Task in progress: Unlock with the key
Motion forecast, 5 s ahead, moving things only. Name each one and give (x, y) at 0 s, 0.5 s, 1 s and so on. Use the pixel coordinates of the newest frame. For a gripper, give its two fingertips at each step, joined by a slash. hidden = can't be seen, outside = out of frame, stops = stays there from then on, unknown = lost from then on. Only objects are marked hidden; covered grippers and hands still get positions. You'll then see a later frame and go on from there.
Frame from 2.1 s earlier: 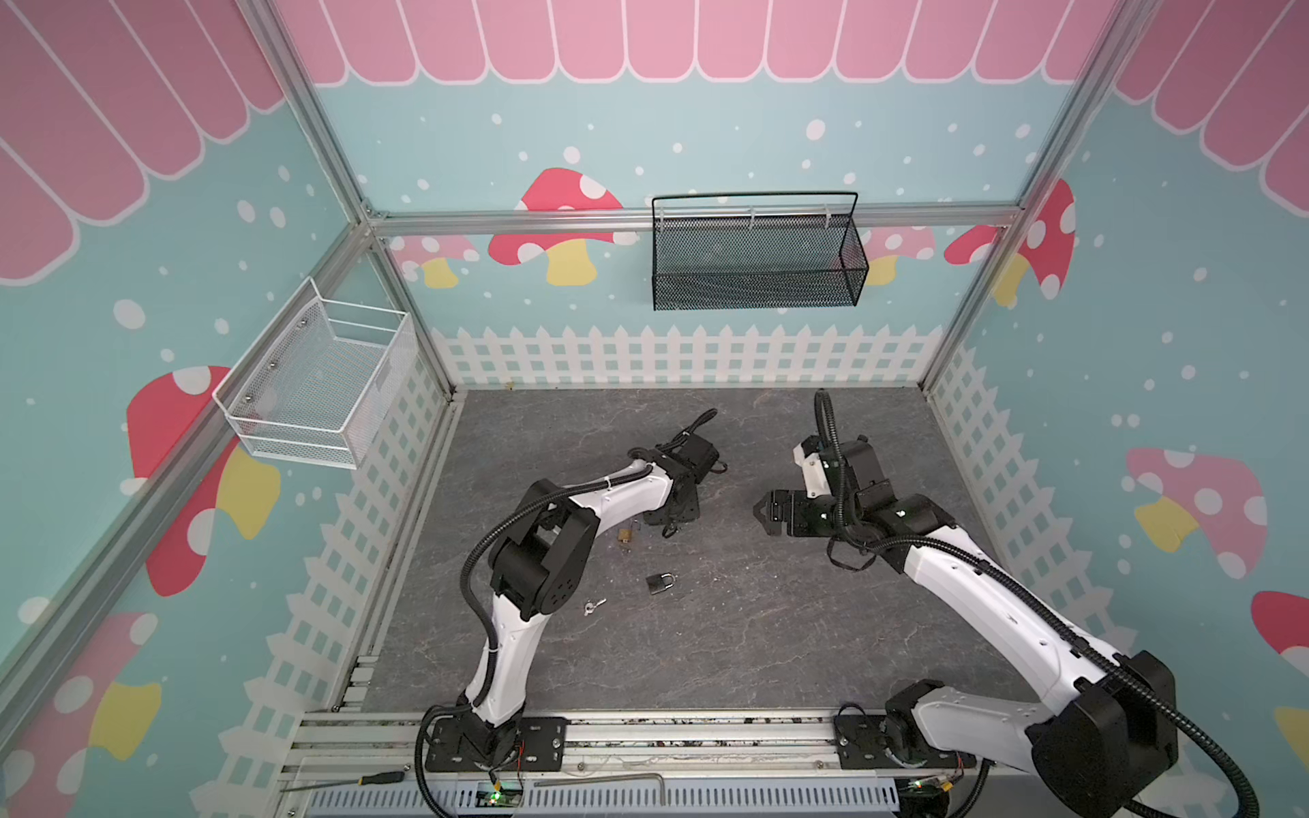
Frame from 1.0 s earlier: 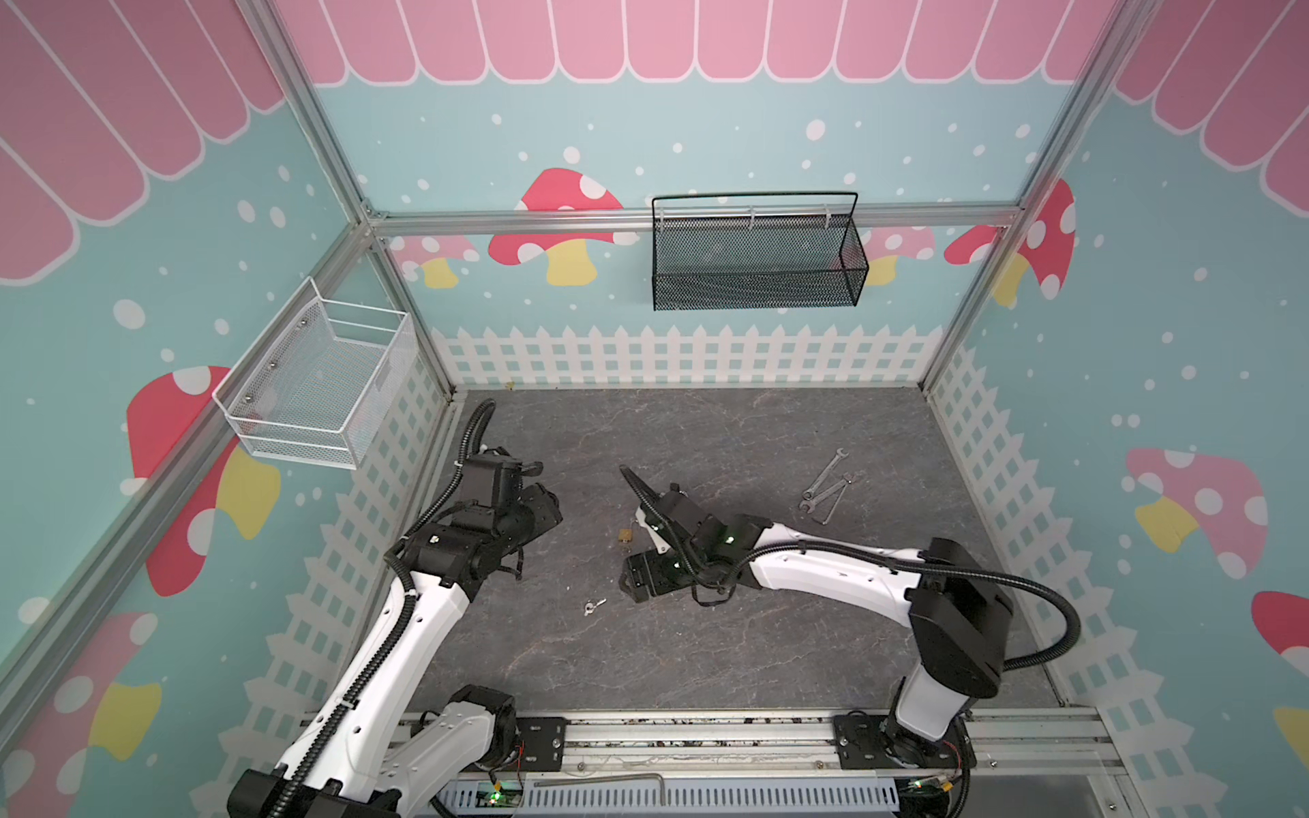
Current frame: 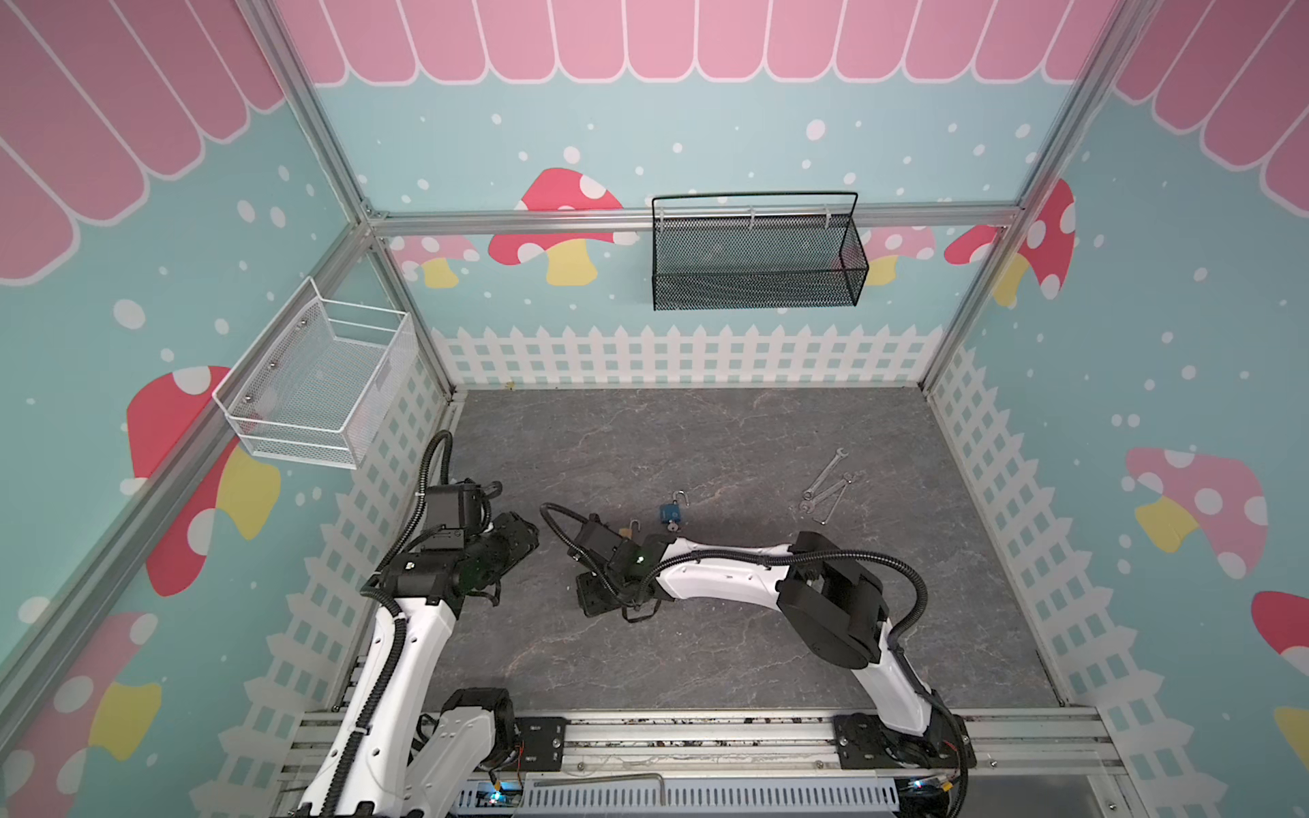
robot's left gripper: (512, 550)/(534, 531) (509, 556)/(531, 536) (506, 556)/(528, 535) (502, 556)/(523, 534) (502, 556)/(523, 534) (503, 557)/(523, 536) (515, 538)/(534, 517) (565, 473)/(583, 463) (664, 481)/(681, 490) (702, 476)/(719, 488) (714, 469)/(727, 478)
robot's right gripper: (578, 597)/(595, 596) (581, 600)/(594, 599) (581, 597)/(591, 595) (580, 598)/(589, 596) (582, 599)/(590, 596) (583, 601)/(583, 601) (589, 539)/(589, 539) (669, 469)/(670, 469) (706, 454)/(706, 454) stops

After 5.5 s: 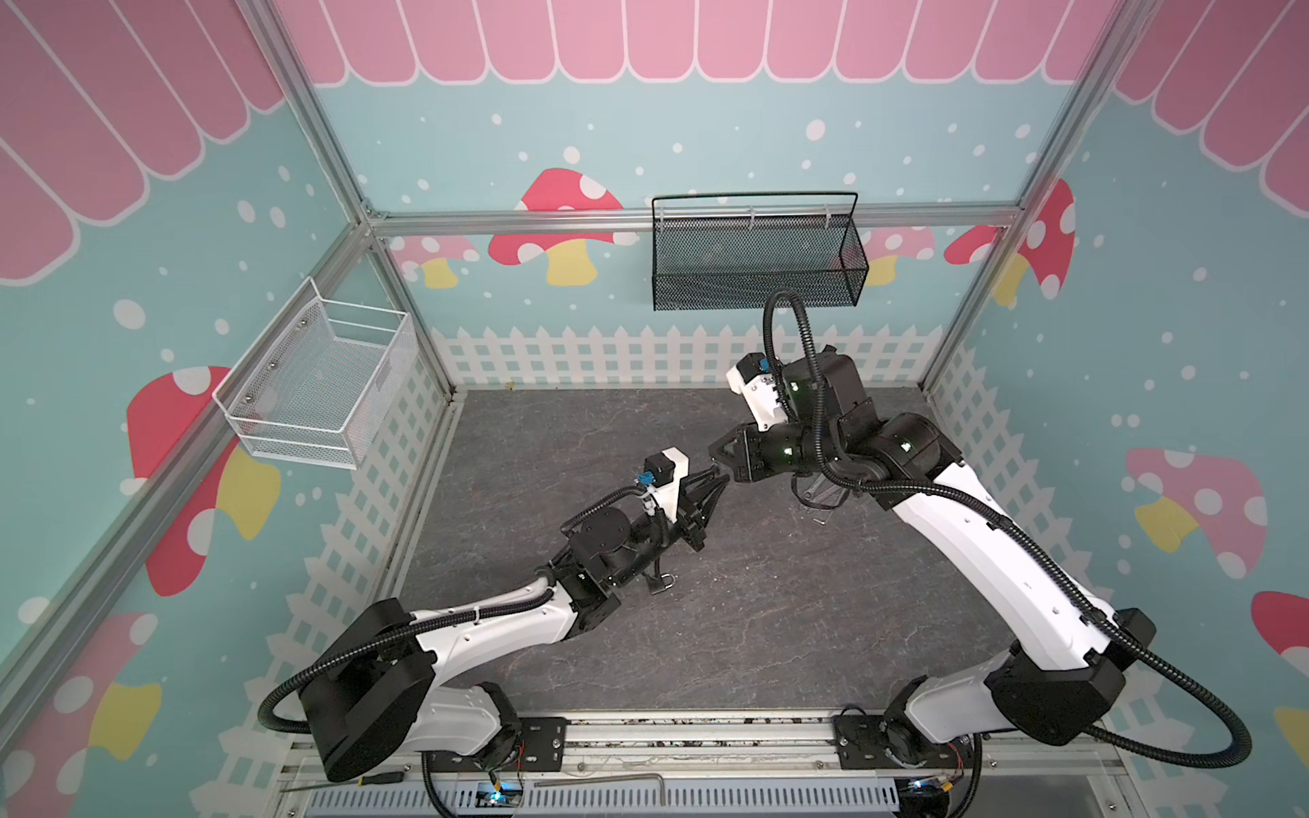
small silver key: hidden hidden hidden hidden hidden hidden hidden (712, 495) (712, 481) (706, 469) (702, 464)
robot's left gripper: (722, 472)/(728, 478) (722, 472)/(729, 478) (726, 474)/(728, 475) (729, 479)/(729, 479) (719, 488)/(720, 488) (710, 514)/(710, 514) (711, 515)/(712, 515) (712, 514)/(712, 514) (674, 498)/(686, 506) (674, 470)/(683, 463) (693, 462)/(696, 458)
robot's right gripper: (711, 450)/(711, 450) (712, 450)/(712, 450) (712, 450)/(713, 450) (714, 449)/(714, 449) (706, 458)/(727, 451) (698, 492)/(709, 483) (701, 494)/(704, 490) (705, 490)/(705, 490) (716, 461)/(716, 461) (709, 459)/(709, 459) (708, 454)/(708, 454)

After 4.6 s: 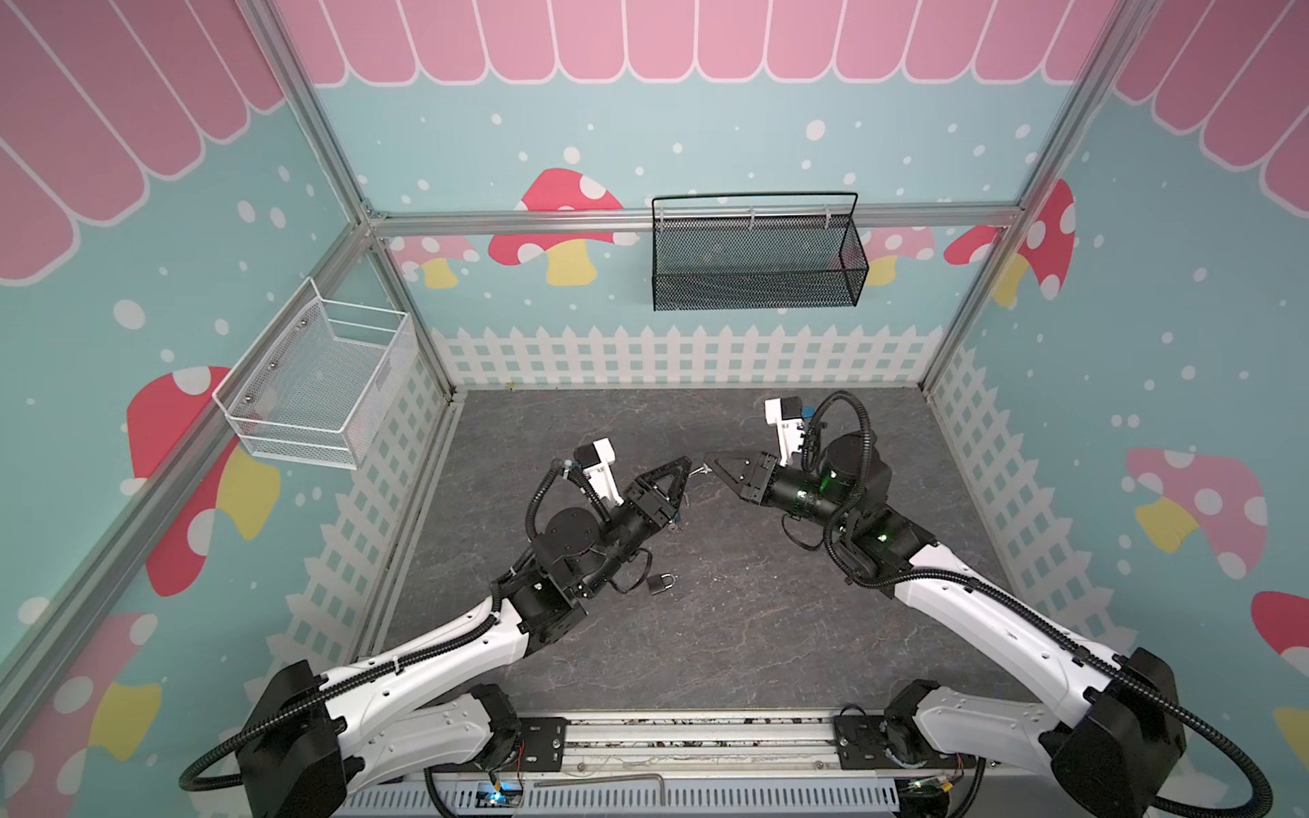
small silver key: (704, 468) (702, 462) (701, 461) (685, 446) (702, 476) (715, 488) (719, 494) (722, 500) (724, 506) (738, 550) (751, 575)
robot's left gripper: (680, 469)/(689, 461) (694, 461)/(697, 458) (697, 458)/(697, 458) (678, 441)/(678, 441) (697, 469)/(697, 470) (714, 482)/(715, 482) (719, 485)/(720, 485) (720, 484)/(720, 484) (699, 485)/(712, 488) (669, 535)/(692, 536) (656, 568)/(682, 571)
robot's right gripper: (707, 458)/(707, 458) (707, 454)/(707, 454) (708, 452)/(708, 452) (722, 445)/(730, 449) (729, 493)/(735, 490) (723, 501)/(723, 496) (722, 500)/(721, 497) (721, 499)/(721, 499) (725, 507)/(725, 507) (742, 556)/(742, 556) (751, 578)/(751, 578)

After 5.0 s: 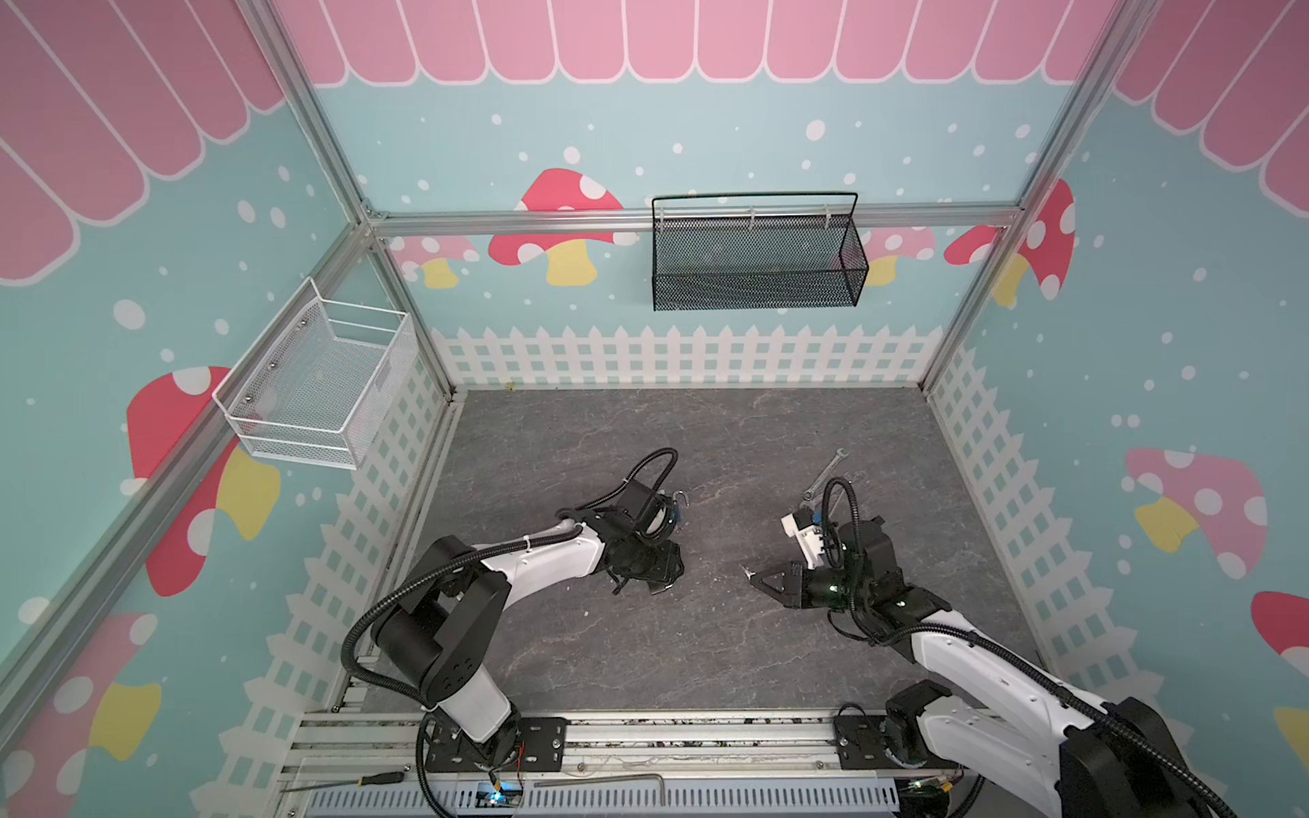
small silver key: (751, 575) (751, 573) (750, 576) (744, 581) (740, 585) (740, 585) (747, 585) (737, 593) (713, 590) (698, 584) (691, 580)
robot's right gripper: (751, 577)/(751, 578) (751, 577)/(751, 577) (750, 578)/(750, 578) (748, 585)/(748, 585) (746, 589)/(746, 589) (745, 589)/(745, 589) (751, 592)/(751, 592) (736, 600)/(736, 600) (716, 588)/(716, 588) (699, 592)/(699, 592) (689, 584)/(689, 584)

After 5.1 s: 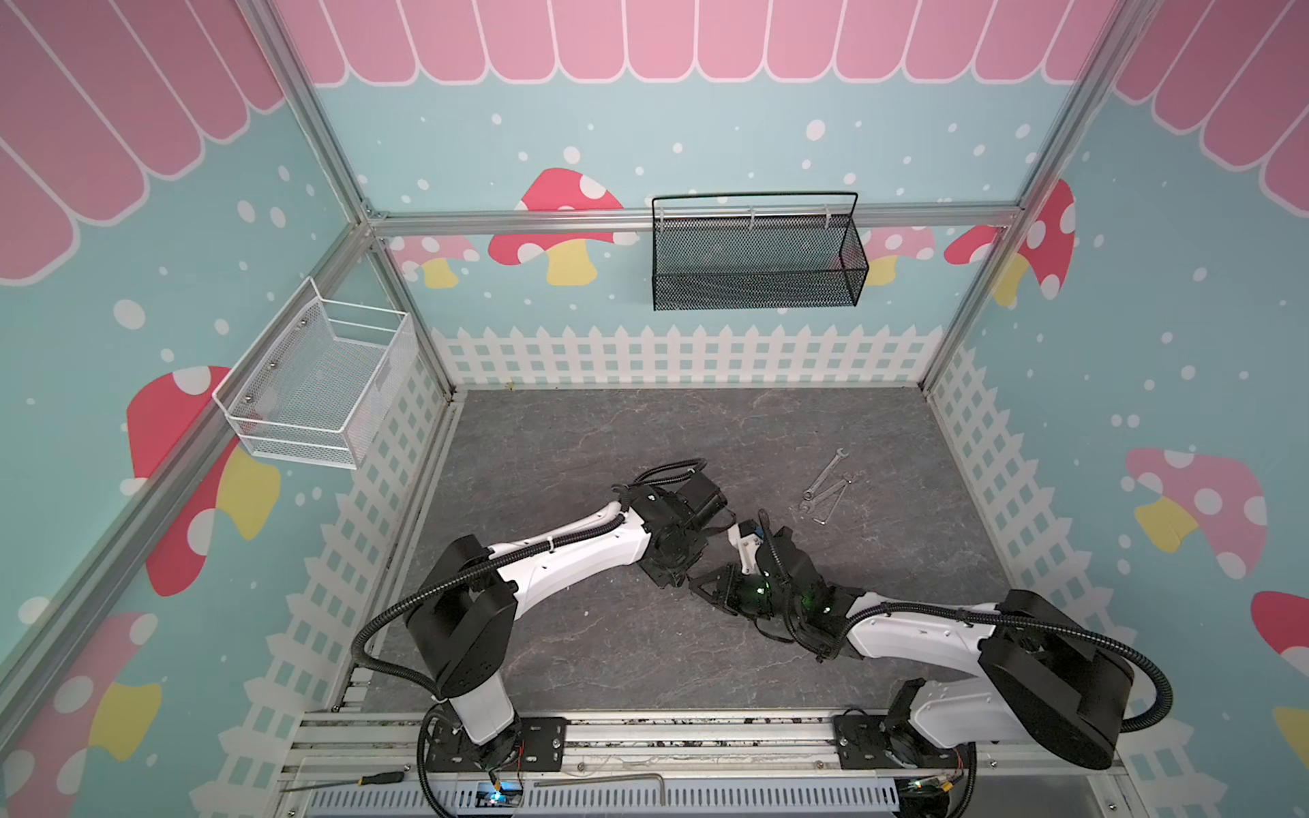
robot's left gripper: (675, 568)/(685, 558) (675, 567)/(685, 557) (679, 568)/(689, 558) (683, 562)/(692, 552) (690, 561)/(700, 551) (697, 566)/(706, 555) (687, 562)/(696, 551) (688, 550)/(696, 538) (687, 544)/(695, 532) (667, 545)/(677, 535) (647, 556)/(661, 556)
robot's right gripper: (688, 582)/(689, 583) (690, 579)/(690, 579) (690, 577)/(690, 577) (693, 570)/(693, 570) (700, 566)/(700, 566) (704, 564)/(704, 564) (694, 562)/(694, 562) (694, 550)/(694, 550) (696, 545)/(696, 545) (709, 521)/(713, 527) (722, 517)/(739, 520)

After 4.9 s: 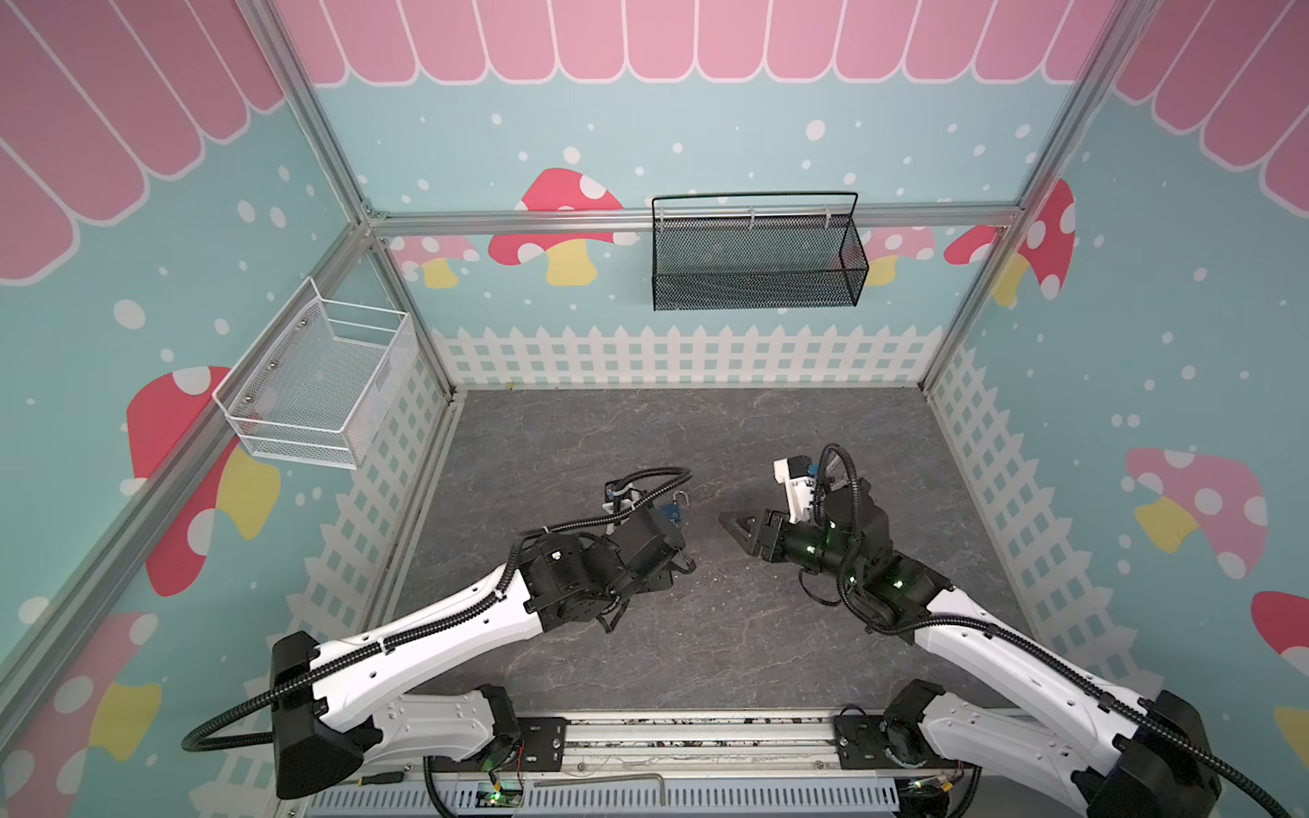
small silver key: (689, 566) hidden hidden hidden hidden hidden hidden hidden hidden hidden (693, 618)
black padlock: hidden hidden (706, 536) (706, 534) (707, 534) (706, 532) (701, 526) hidden hidden hidden (695, 599)
robot's left gripper: (646, 557)/(660, 554) (670, 553)/(682, 560) (694, 536)/(706, 544) (694, 536)/(706, 544) (695, 536)/(706, 544) (690, 536)/(702, 544) (682, 550)/(695, 552) (690, 594)/(703, 593) (686, 602)/(699, 600) (688, 604)/(701, 603) (679, 590)/(713, 583)
robot's right gripper: (721, 515)/(735, 519) (716, 523)/(738, 518) (698, 512)/(725, 504) (697, 509)/(726, 500) (706, 507)/(737, 495) (728, 514)/(761, 501) (757, 518)/(791, 513) (757, 549)/(785, 553) (762, 552)/(789, 559) (767, 550)/(793, 557) (771, 544)/(799, 552)

